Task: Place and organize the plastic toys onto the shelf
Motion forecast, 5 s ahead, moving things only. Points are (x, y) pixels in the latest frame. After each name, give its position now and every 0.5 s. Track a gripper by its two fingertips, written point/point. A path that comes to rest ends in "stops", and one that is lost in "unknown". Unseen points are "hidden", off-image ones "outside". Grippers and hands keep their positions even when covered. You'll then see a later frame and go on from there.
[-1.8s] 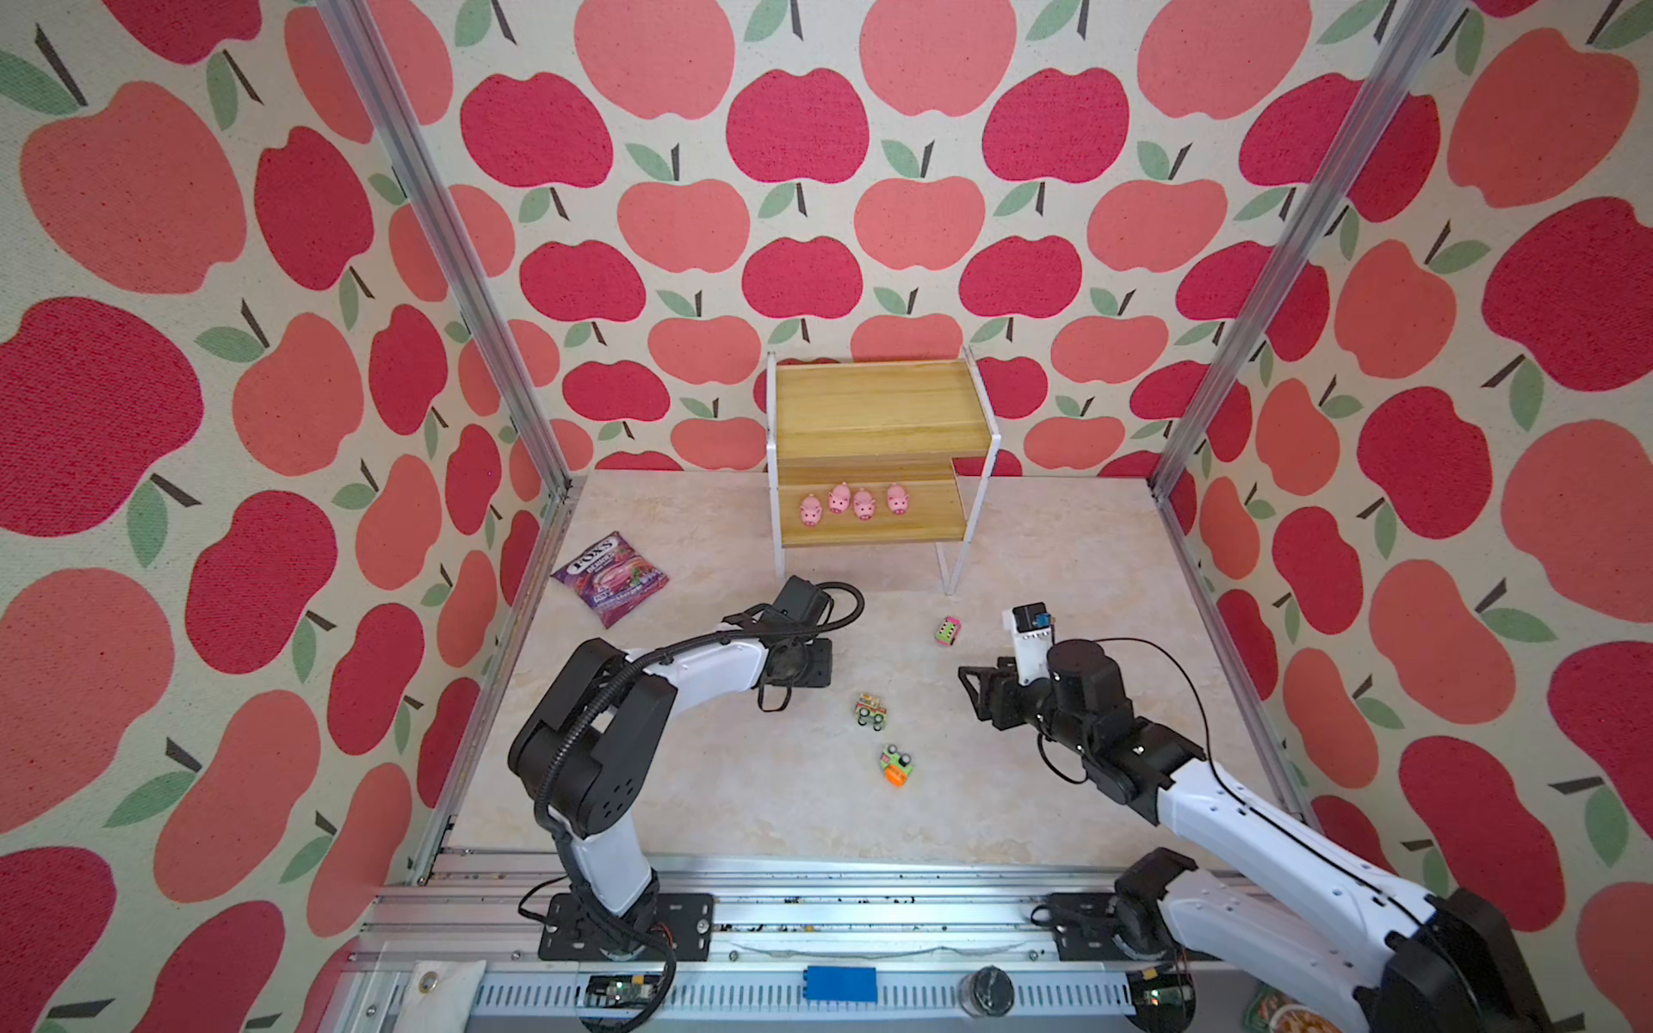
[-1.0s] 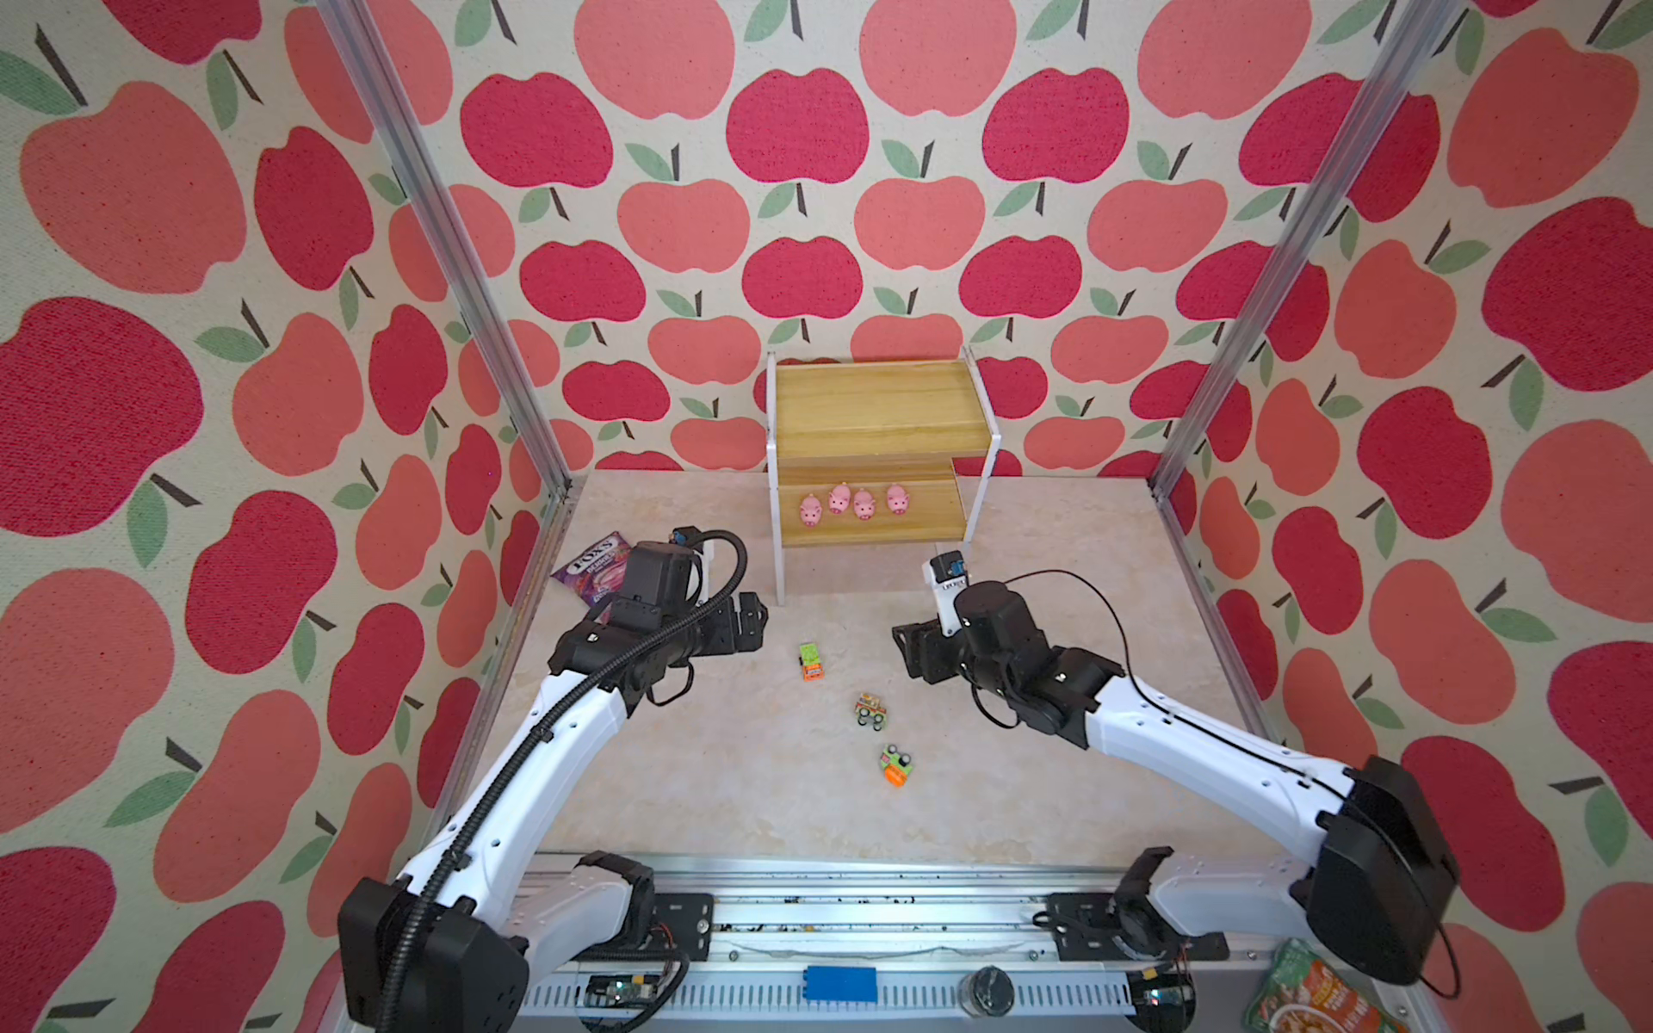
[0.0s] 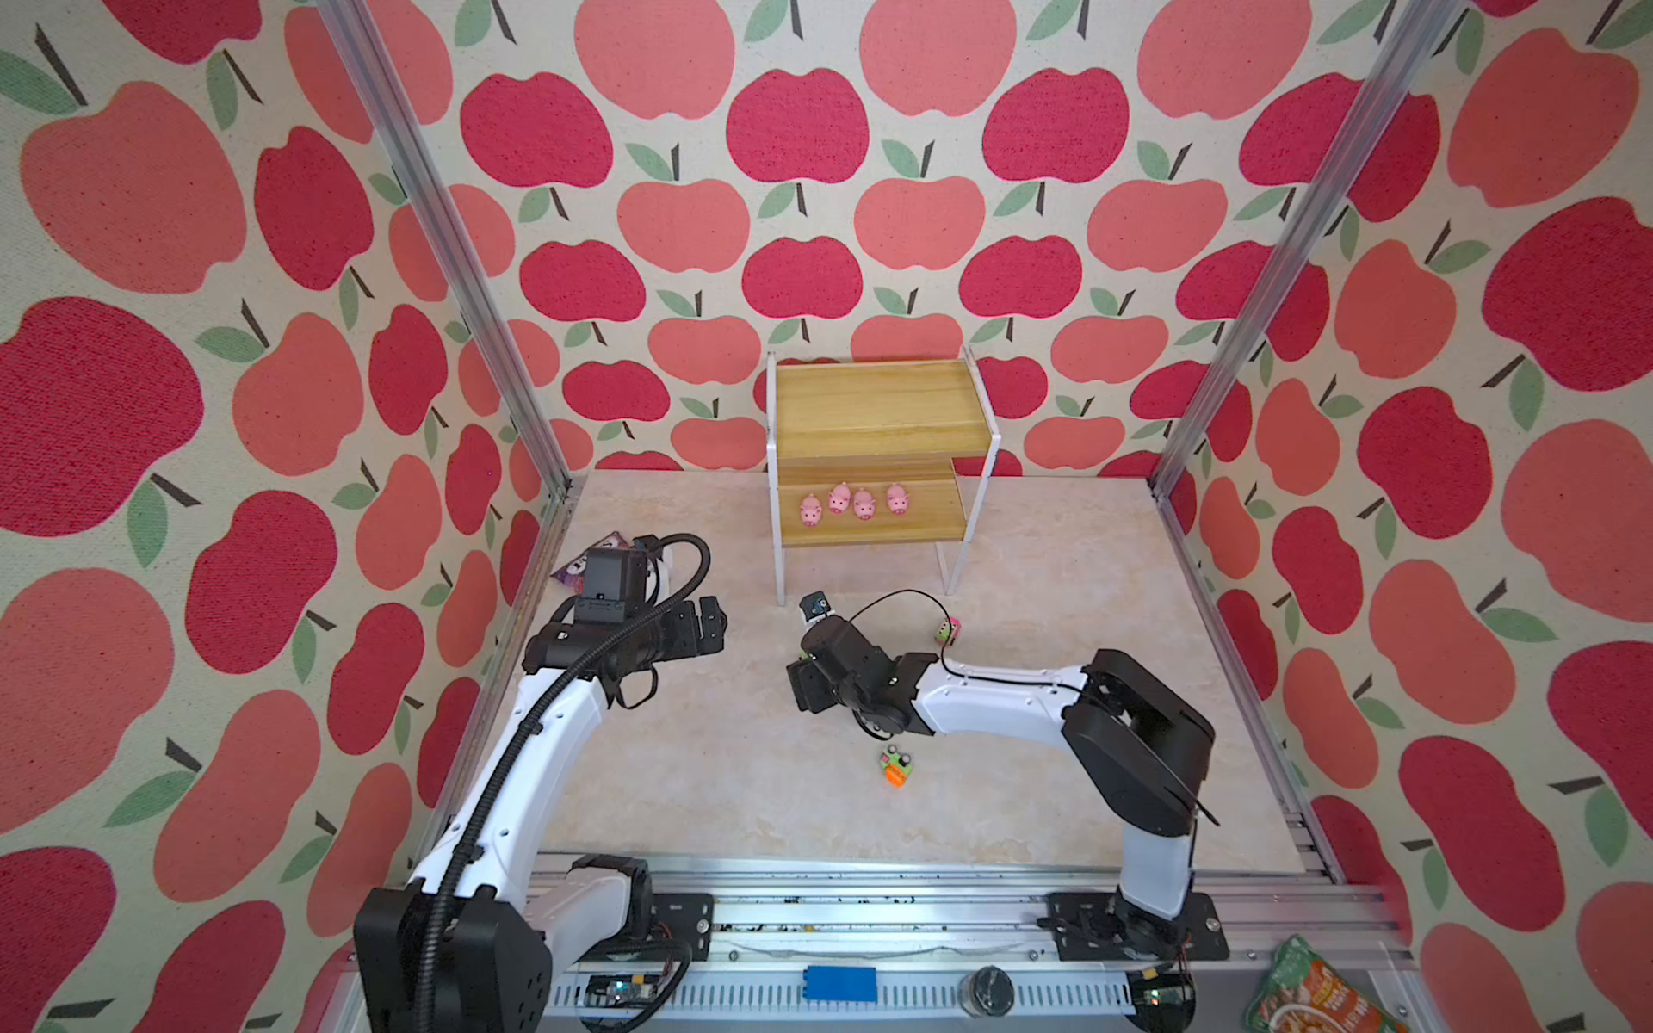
green and orange toy truck: hidden hidden hidden (806, 653) (807, 606) (838, 516) (905, 435) hidden hidden hidden hidden
left gripper: (721, 643)/(721, 609) (722, 650)/(724, 615) (726, 658)/(730, 620) (728, 661)/(733, 622) (727, 647)/(733, 607) (741, 617)/(752, 573) (777, 627)/(799, 580) (797, 657)/(828, 612) (801, 666)/(836, 622) stops
right gripper: (801, 700)/(790, 664) (802, 694)/(798, 658) (803, 687)/(805, 656) (803, 677)/(813, 656) (805, 622)/(819, 608) (836, 533)/(852, 520) (901, 451)/(919, 439) (939, 414)/(957, 406) stops

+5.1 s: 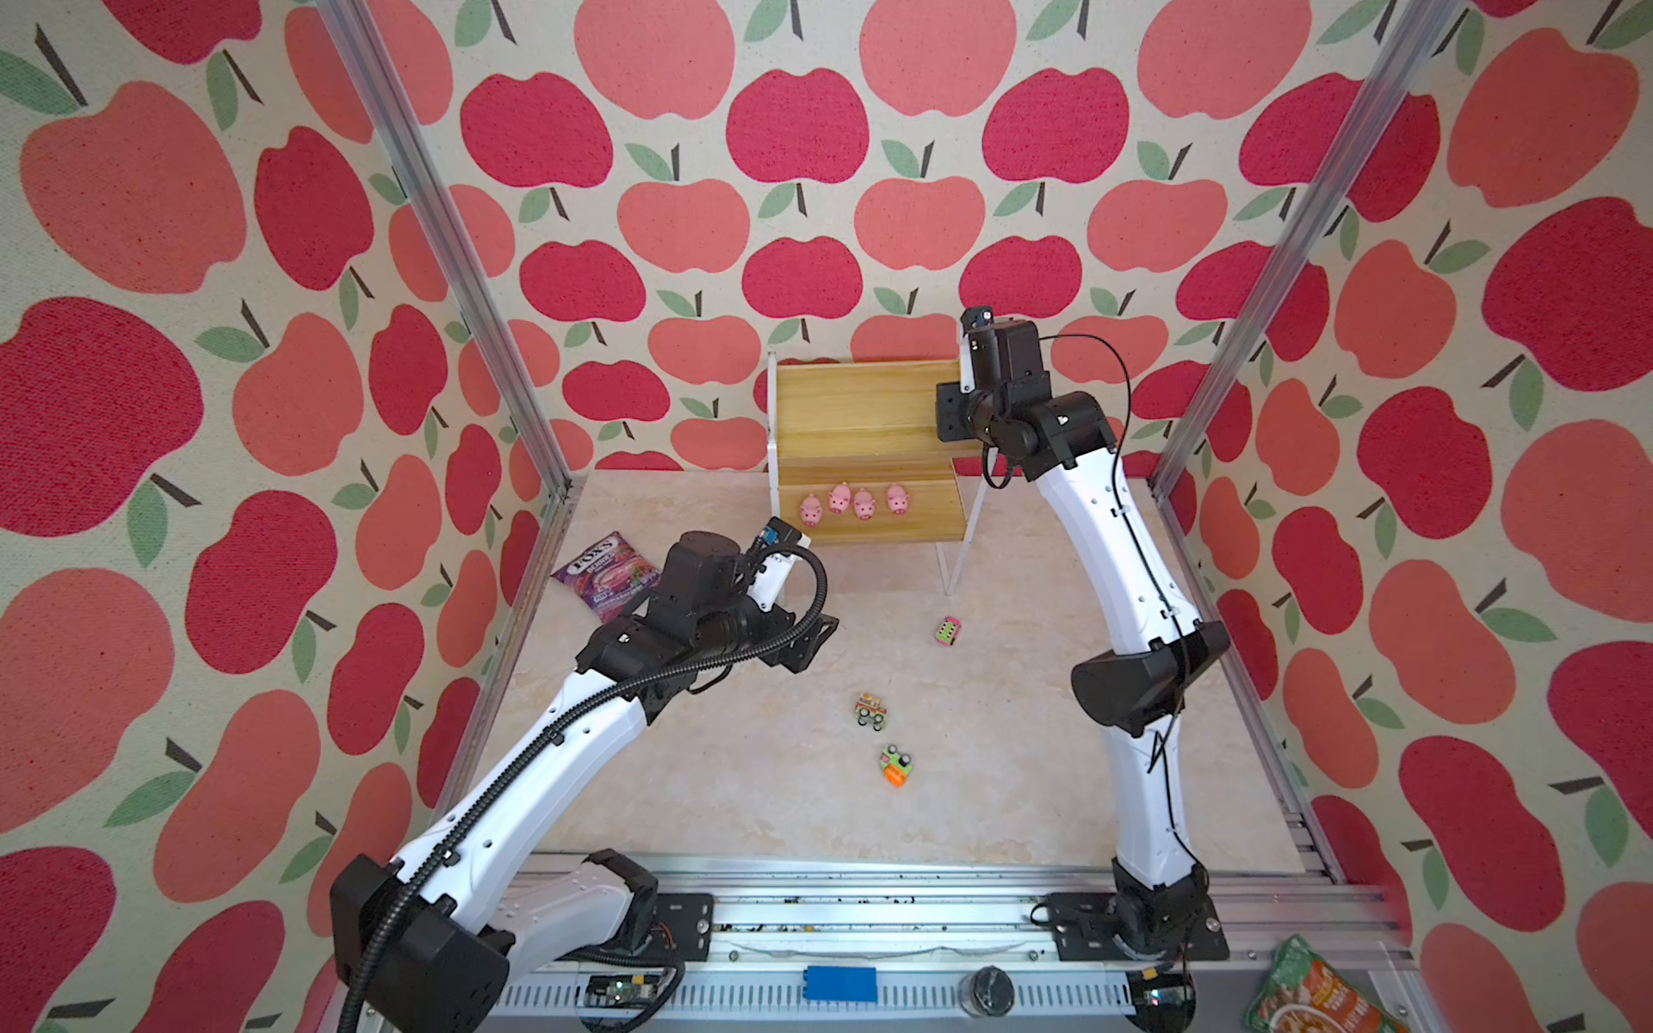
left gripper: (801, 666)/(837, 622) (788, 607)/(811, 555) (739, 607)/(746, 550) (781, 691)/(785, 645) (803, 752)/(806, 713) (803, 752)/(806, 713) (802, 750)/(806, 711) (797, 747)/(802, 704) (767, 722)/(761, 680) (753, 703)/(745, 662) (748, 692)/(742, 650)
right gripper: (940, 403)/(968, 400) (976, 403)/(976, 364) (979, 653)/(963, 607) (942, 723)/(925, 684) (905, 760)/(891, 727) (878, 737)/(884, 710) (862, 720)/(879, 699) (858, 719)/(870, 697) (820, 716)/(833, 697) (786, 732)/(799, 712) (792, 730)/(805, 709)

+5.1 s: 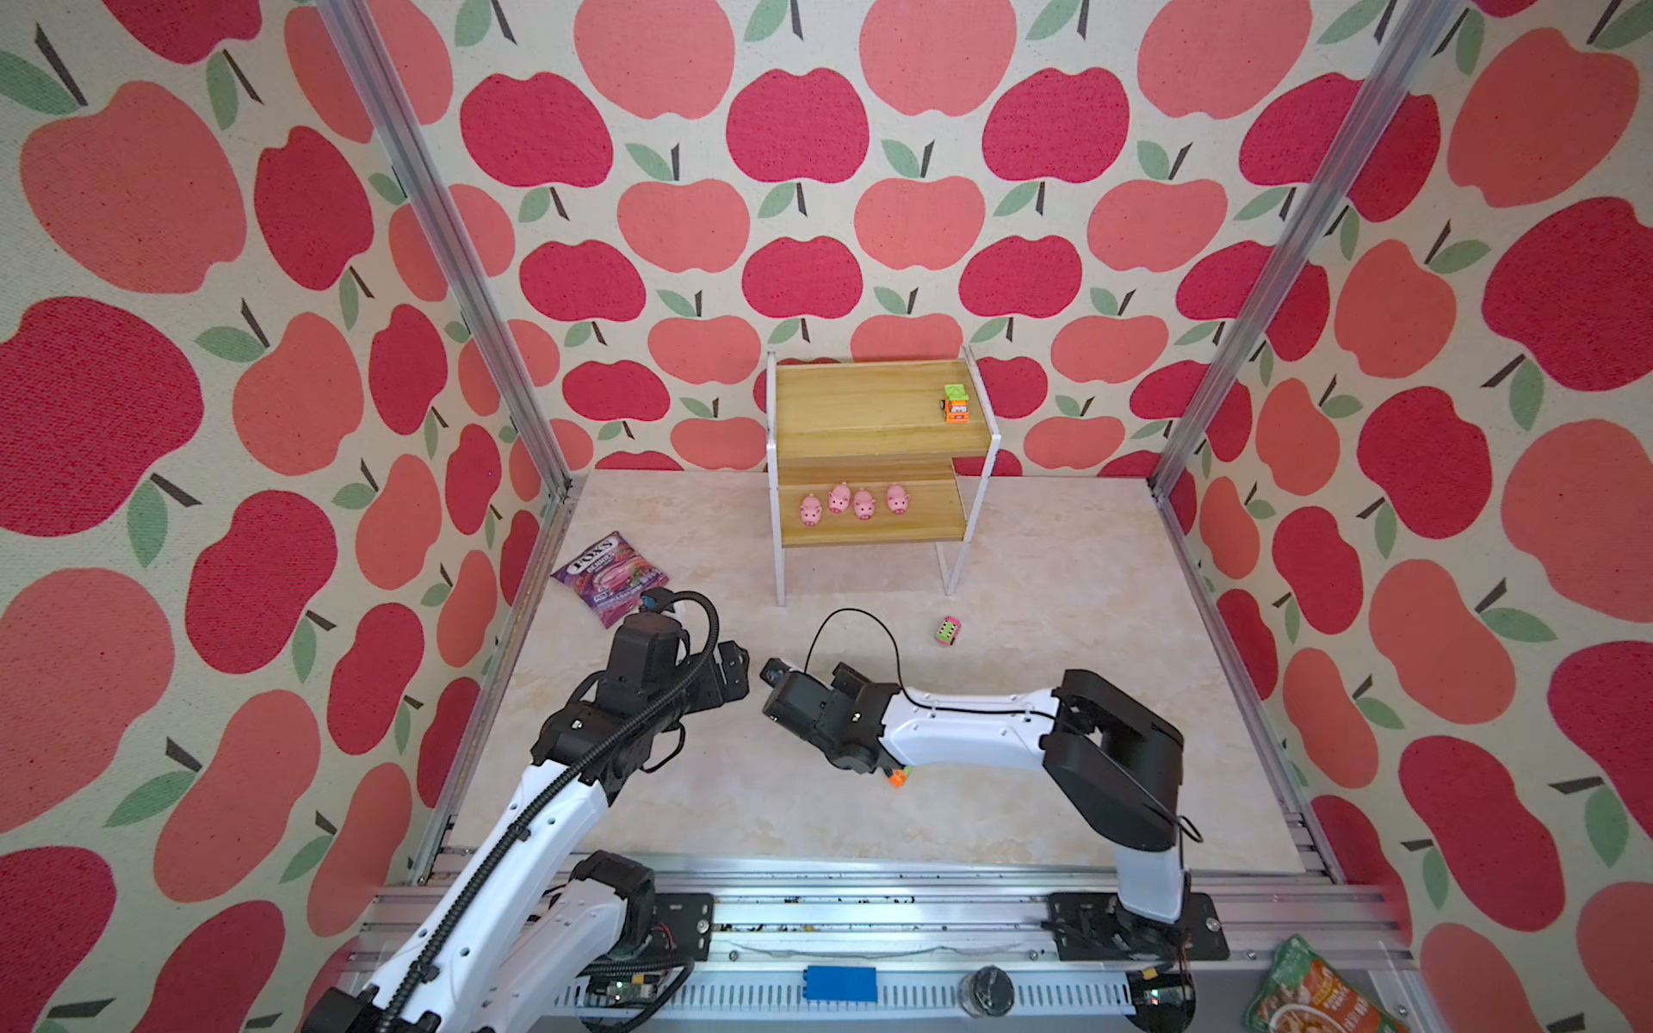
green and brown toy truck: hidden hidden hidden hidden hidden (821, 723) (819, 723) (816, 718) (814, 705) (849, 589) (885, 491)
left gripper: (746, 690)/(741, 648) (744, 685)/(751, 644) (746, 703)/(759, 661) (742, 704)/(756, 661) (738, 704)/(753, 661) (738, 705)/(754, 661) (739, 703)/(752, 659) (739, 700)/(752, 656) (737, 700)/(749, 656) (734, 681)/(747, 635) (770, 653)/(789, 607)
right gripper: (796, 728)/(808, 708) (814, 743)/(825, 720) (819, 745)/(830, 722) (820, 740)/(832, 719) (821, 734)/(835, 715) (817, 735)/(835, 717) (814, 734)/(832, 716) (811, 729)/(829, 711) (811, 718)/(829, 700) (844, 602)/(864, 588) (876, 504)/(898, 493)

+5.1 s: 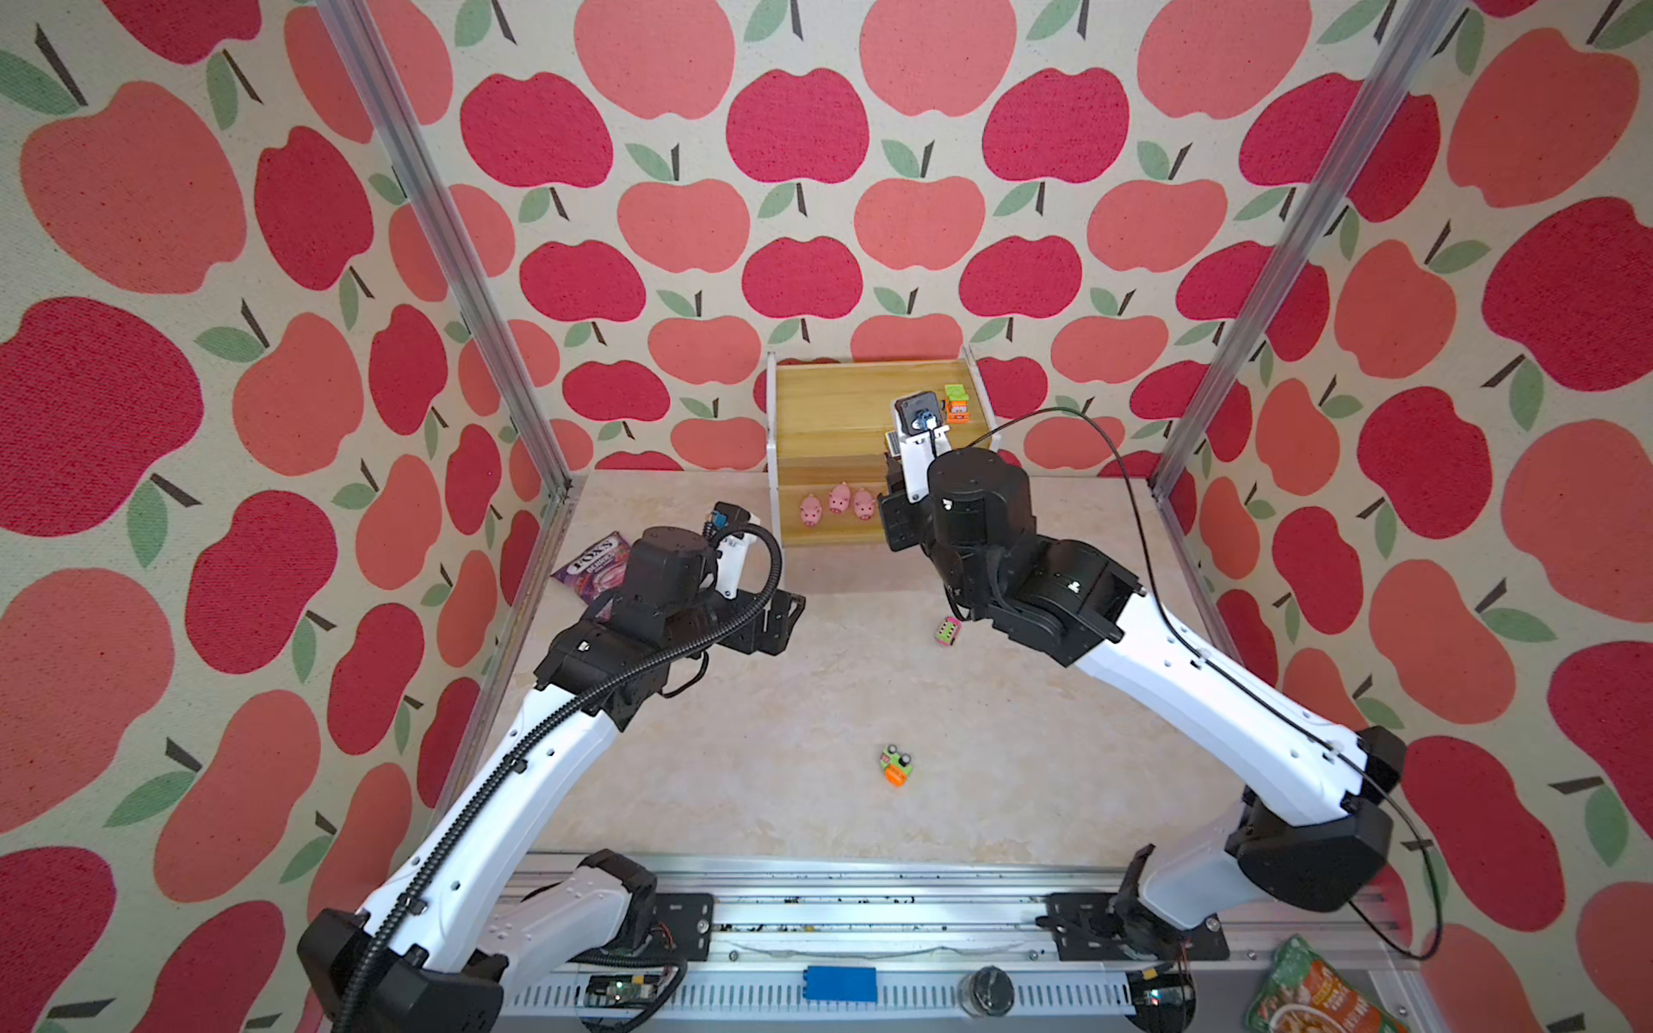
green and brown toy truck: (894, 467) hidden hidden hidden hidden hidden hidden (914, 405) stops
left gripper: (783, 646)/(803, 599) (786, 677)/(818, 626) (787, 675)/(821, 627) (785, 671)/(819, 625) (785, 671)/(818, 624) (784, 666)/(814, 620) (783, 657)/(805, 615) (791, 662)/(804, 624) (814, 685)/(826, 648) (807, 688)/(812, 649) (790, 687)/(791, 647)
right gripper: (883, 480)/(907, 470) (897, 440)/(922, 431) (894, 414)/(923, 409) (897, 410)/(925, 405) (896, 407)/(928, 405) (888, 401)/(928, 397) (893, 440)/(938, 433) (927, 628)/(964, 616) (897, 740)/(930, 723) (877, 766)/(909, 749) (877, 768)/(908, 754)

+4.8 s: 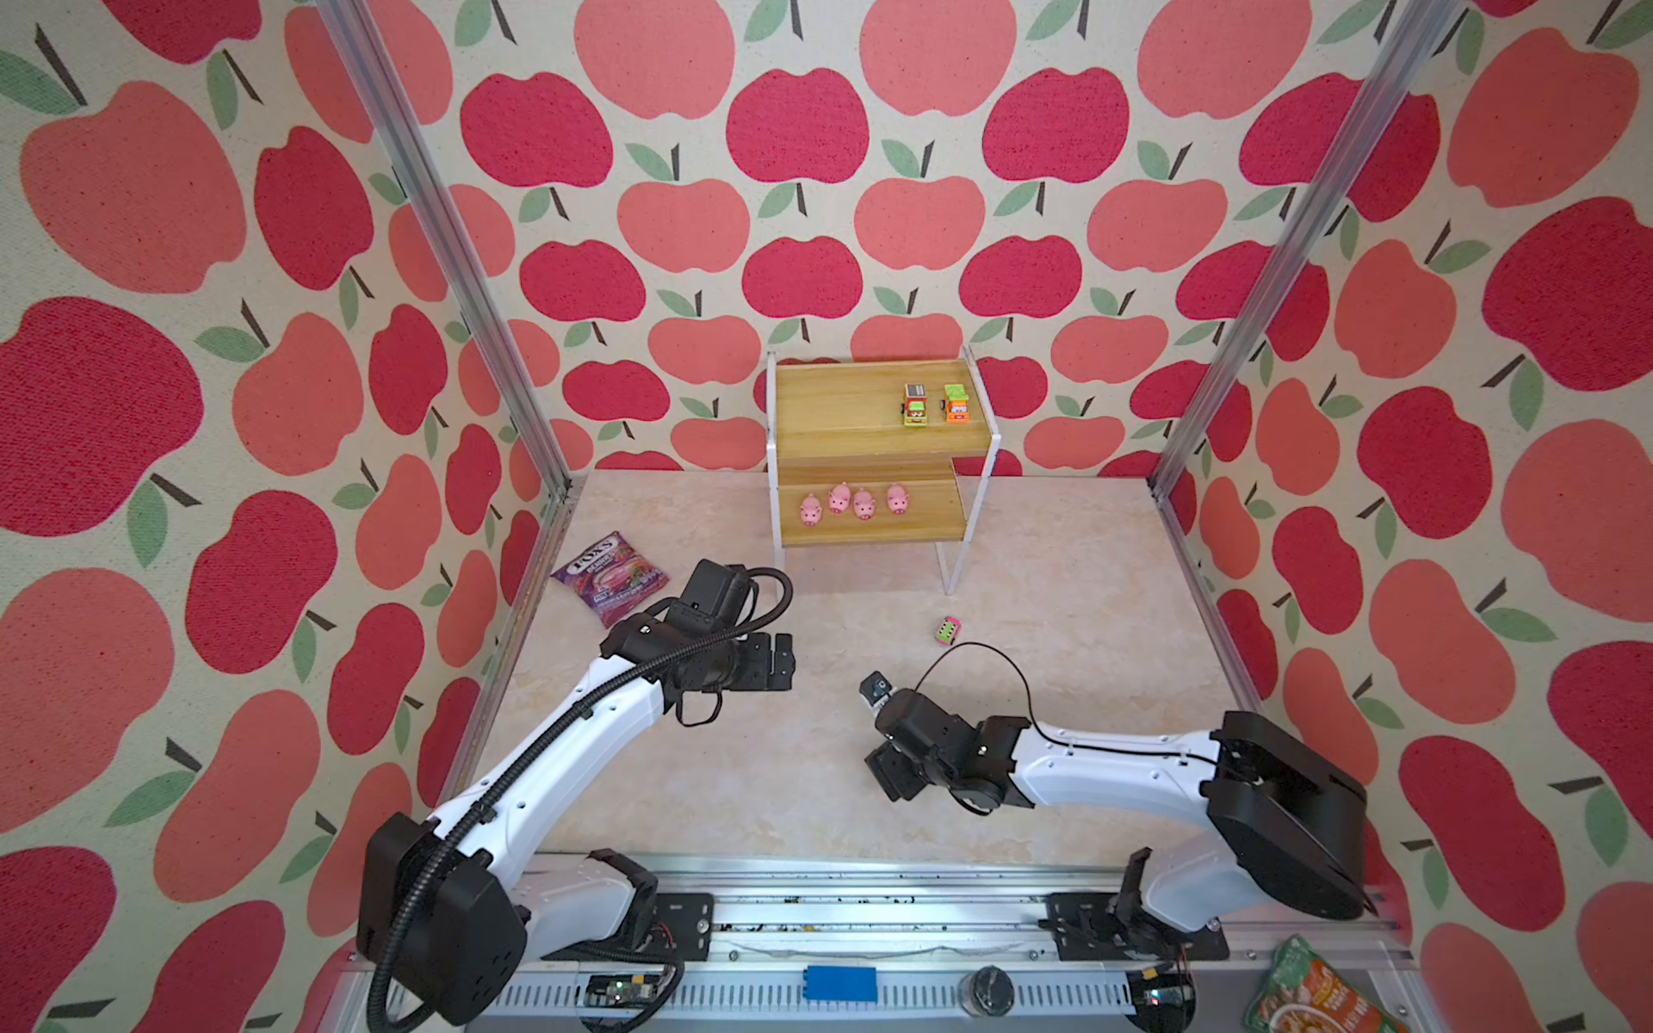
left gripper: (790, 684)/(790, 643) (790, 691)/(792, 652) (805, 680)/(801, 649) (813, 677)/(805, 648) (822, 683)/(816, 654) (831, 687)/(826, 659) (833, 688)/(827, 660) (817, 679)/(805, 652) stops
right gripper: (873, 767)/(907, 752) (882, 769)/(909, 756) (890, 768)/(911, 757) (877, 744)/(889, 724) (887, 728)/(881, 703) (912, 714)/(898, 688) (907, 702)/(894, 675) (868, 724)/(858, 691) (855, 731)/(851, 700) (871, 731)/(870, 703) (901, 728)/(897, 704)

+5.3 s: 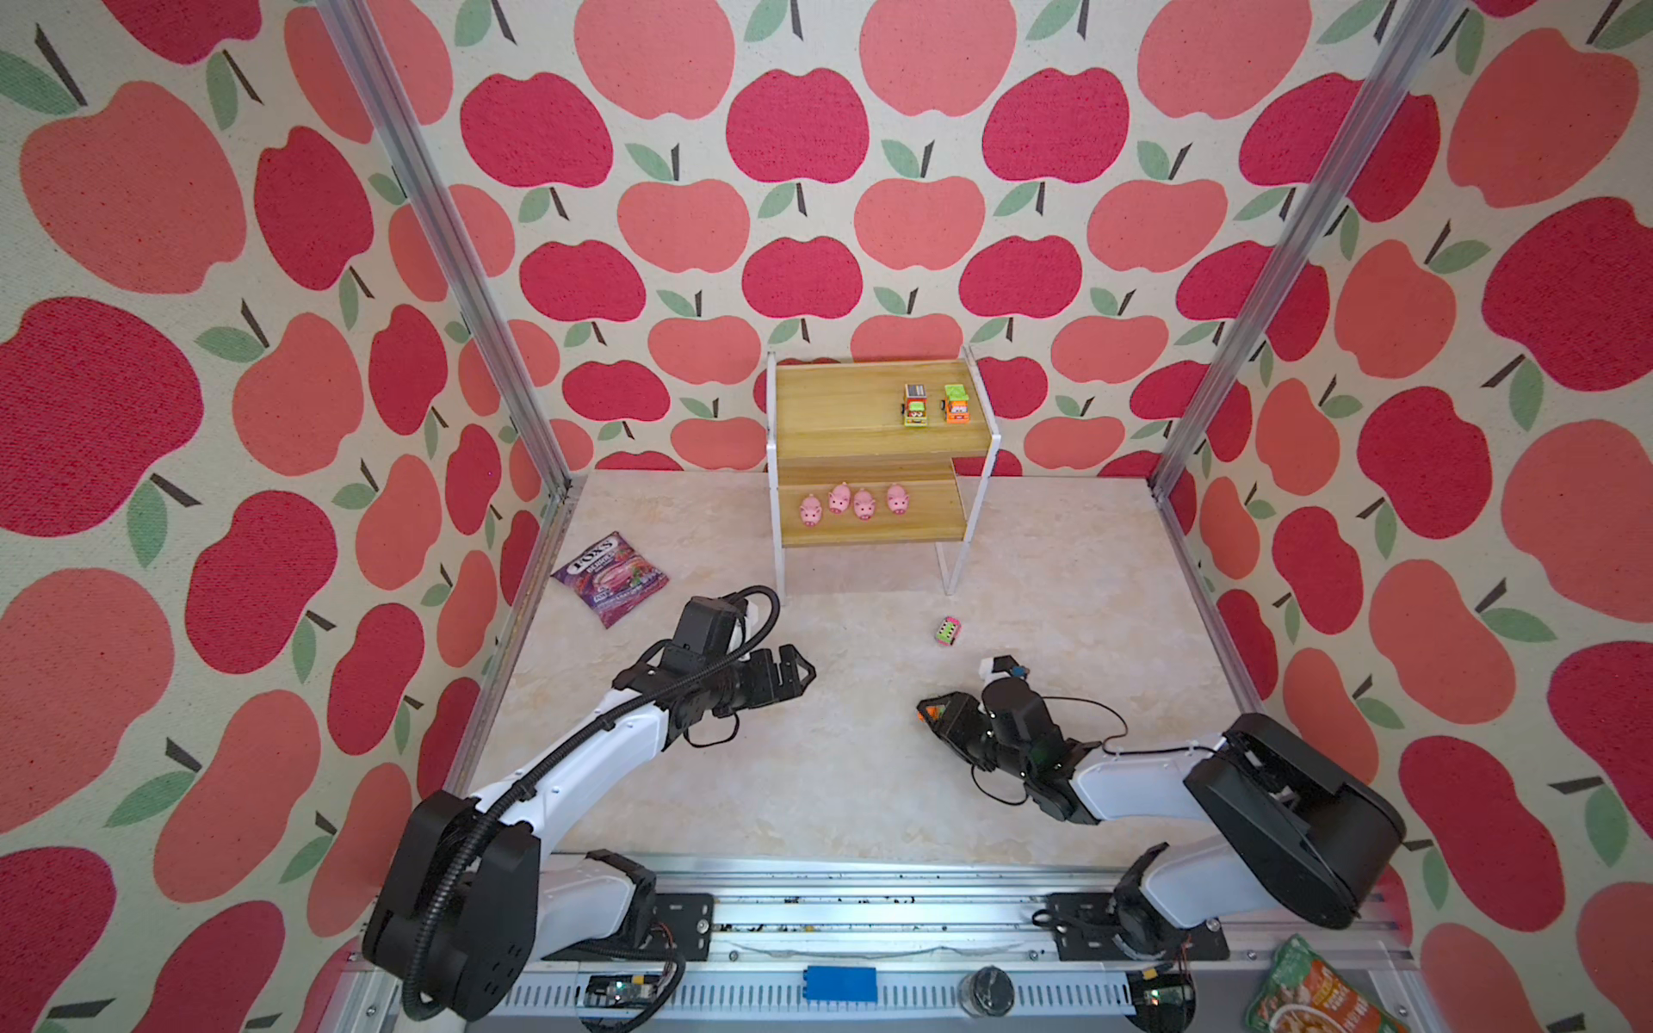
orange toy car with green wheels: (935, 710) (943, 713) (951, 713) (953, 713) (953, 713) hidden hidden hidden hidden hidden (845, 702)
left gripper: (816, 677)/(798, 653) (819, 679)/(803, 653) (825, 683)/(811, 657) (848, 691)/(839, 665) (862, 693)/(854, 667) (842, 674)/(832, 648) (804, 655)/(788, 629) (766, 635)/(745, 609) (736, 622)/(710, 596) stops
right gripper: (932, 723)/(922, 702) (948, 728)/(935, 697) (989, 730)/(978, 701) (991, 738)/(991, 704) (971, 729)/(970, 691) (935, 723)/(932, 692) (903, 718)/(907, 691) (870, 712)/(881, 690) (842, 710)/(858, 691) stops

